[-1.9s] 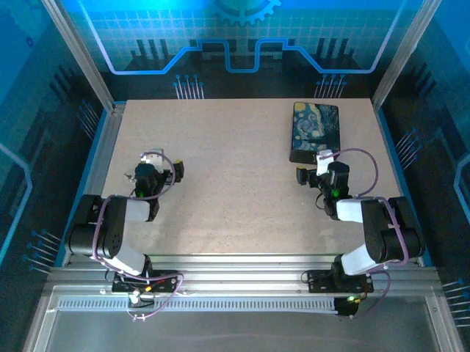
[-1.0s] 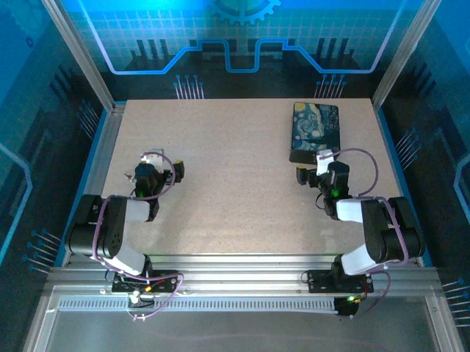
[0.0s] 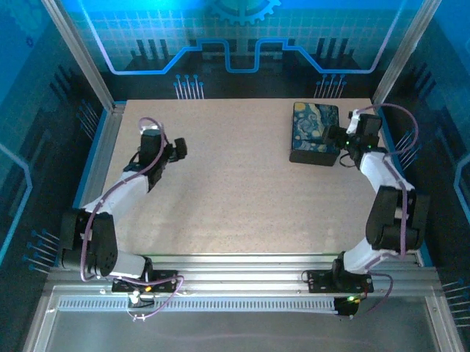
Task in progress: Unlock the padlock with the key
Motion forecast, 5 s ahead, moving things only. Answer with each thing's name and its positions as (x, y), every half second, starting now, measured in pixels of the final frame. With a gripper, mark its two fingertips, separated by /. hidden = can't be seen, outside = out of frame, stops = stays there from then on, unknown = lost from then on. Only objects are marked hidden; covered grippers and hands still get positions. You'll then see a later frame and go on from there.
Starry Night patterned box: (314, 133) (314, 133) (283, 139) (232, 145) (228, 142) stops
robot's left gripper: (153, 148)/(178, 143) (171, 150)/(196, 148) (175, 146)/(201, 144) (187, 165)/(211, 159) (134, 176)/(152, 160) (126, 190)/(134, 182) (128, 178)/(135, 171) (133, 178)/(133, 177) (167, 165)/(167, 165) (249, 198)/(249, 198) (257, 194)/(267, 193)
robot's right gripper: (327, 132)/(350, 137) (322, 134)/(337, 139) (293, 142)/(306, 145) (239, 157)/(253, 160) (226, 155)/(241, 157) (216, 159)/(230, 156) (206, 163)/(219, 160) (208, 164)/(221, 160) (218, 163)/(231, 160) (271, 169)/(284, 171) (283, 184)/(293, 187)

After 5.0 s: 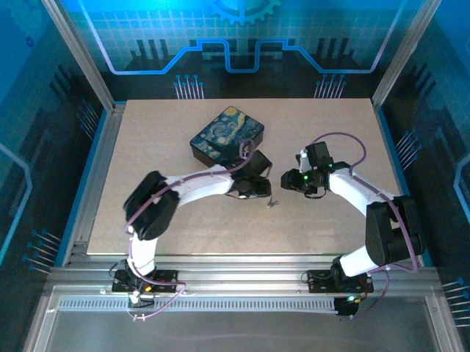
small silver keys on ring: (272, 203) (272, 203) hidden hidden hidden hidden (256, 190) (254, 188) (254, 187) (252, 186) (250, 185)
robot's left gripper: (256, 194)/(266, 193) (226, 191)/(235, 189) (223, 190)/(233, 188) (223, 189)/(232, 187) (221, 188)/(230, 187) (219, 188)/(228, 187) (243, 178)/(249, 177) (247, 178)/(253, 177) (247, 178)/(253, 177) (248, 179)/(252, 177) (248, 178)/(249, 178)
robot's right gripper: (283, 184)/(293, 187) (268, 202)/(277, 203) (271, 205)/(276, 206) (268, 196)/(275, 197) (269, 193)/(272, 193) (271, 188)/(271, 188) (259, 191)/(259, 191) (255, 186)/(255, 186) (255, 184)/(255, 184) (254, 180)/(254, 180) (251, 181)/(251, 181)

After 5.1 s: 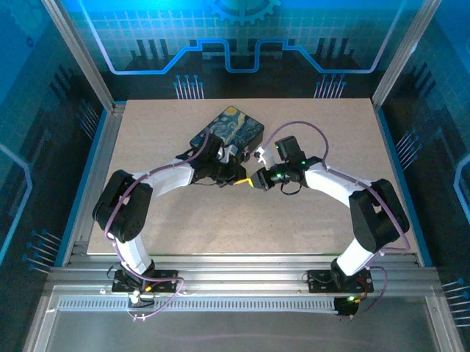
robot's left gripper: (247, 178)/(248, 178) (243, 176)/(243, 176) (240, 178)/(240, 178) (240, 177)/(240, 177) (239, 175)/(239, 175) (239, 174)/(239, 174) (232, 177)/(239, 171) (235, 170)/(241, 168) (239, 175)/(243, 174) stops
robot's right gripper: (250, 181)/(251, 181) (249, 180)/(255, 177) (245, 183)/(253, 176) (241, 187)/(249, 178) (242, 184)/(250, 176) (240, 179)/(244, 174) (244, 179)/(245, 178) (249, 182)/(250, 182) (247, 182)/(247, 182) (245, 181)/(245, 181) (244, 179)/(244, 179)

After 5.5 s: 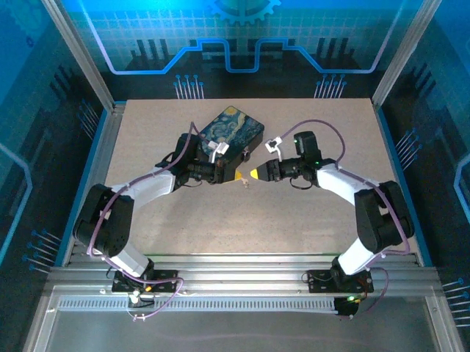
Starry Night patterned box: (227, 141) (227, 141) (227, 141) (227, 141) (227, 141) (227, 141) (225, 138) (221, 134) (219, 132) stops
small silver keys on ring: (245, 181) (246, 181) (246, 179) (249, 178) (259, 176) (269, 175) stops
robot's left gripper: (241, 177)/(241, 177) (241, 174)/(241, 174) (241, 172)/(241, 172) (241, 170)/(241, 170) (233, 171)/(240, 168) (241, 167)/(253, 164) (222, 159)/(236, 154) (209, 160)/(225, 156) (217, 157)/(233, 154) (220, 153)/(232, 150) (222, 152)/(228, 150)
robot's right gripper: (251, 174)/(253, 173) (248, 175)/(251, 173) (245, 176)/(247, 175) (246, 175)/(246, 175) (252, 179)/(252, 179) (271, 174)/(271, 174) (275, 176)/(275, 176) (275, 175)/(275, 175) stops

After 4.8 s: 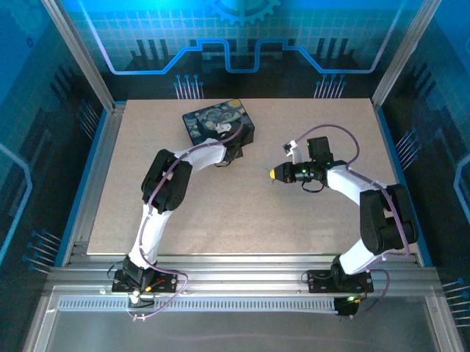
Starry Night patterned box: (218, 129) (220, 131) (225, 141) (225, 141) (225, 141) (225, 141) (226, 148) (232, 166) stops
small silver keys on ring: (271, 175) (268, 177) (266, 181) (268, 177) (269, 164) (266, 141) (264, 150) (269, 155) (295, 170) (305, 177) (304, 177)
small metal padlock: hidden hidden (231, 162) (231, 162) (231, 162) (231, 162) (235, 169) (248, 186) (251, 190) hidden hidden
robot's left gripper: (221, 152)/(229, 150) (223, 155)/(228, 154) (225, 161)/(226, 161) (202, 157)/(219, 157) (182, 142)/(201, 138) (185, 123)/(202, 120) (195, 121)/(210, 120) (198, 147)/(211, 148) (228, 135)/(245, 140) (246, 193)/(265, 191) (243, 195)/(259, 189)
robot's right gripper: (272, 174)/(272, 174) (269, 176)/(269, 176) (267, 180)/(267, 180) (272, 179)/(272, 179) (271, 164)/(271, 164) (267, 135)/(267, 135) (264, 146)/(264, 146) (269, 154)/(269, 154) (298, 168)/(298, 168) (307, 178)/(307, 178) (306, 174)/(306, 174)

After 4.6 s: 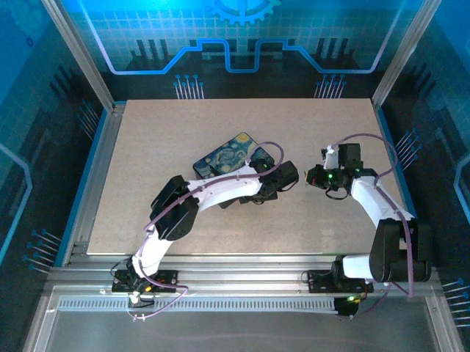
Starry Night patterned box: (234, 169) (231, 166) (228, 163) (226, 160) (225, 158) (225, 157) (226, 160) (226, 164) (227, 168) (229, 172) (230, 174)
small silver keys on ring: (306, 177) (303, 177) (298, 176) (292, 176) (292, 175) (291, 175) (288, 179) (286, 182) (286, 183) (285, 183) (284, 180)
robot's left gripper: (245, 195)/(263, 192) (242, 195)/(257, 188) (237, 189)/(248, 184) (235, 186)/(244, 181) (234, 182)/(243, 177) (235, 181)/(241, 178) (227, 182)/(234, 181) (228, 181)/(235, 180) (225, 181)/(233, 179) (229, 184)/(236, 183) (231, 184)/(238, 183)
robot's right gripper: (307, 177)/(307, 177) (306, 174)/(306, 174) (298, 174)/(298, 174) (293, 175)/(293, 175) (293, 174)/(293, 174) (292, 175)/(292, 175) (292, 177)/(292, 177) (287, 182)/(287, 182) (287, 183)/(287, 183) (286, 186)/(286, 186) (286, 181)/(286, 181)

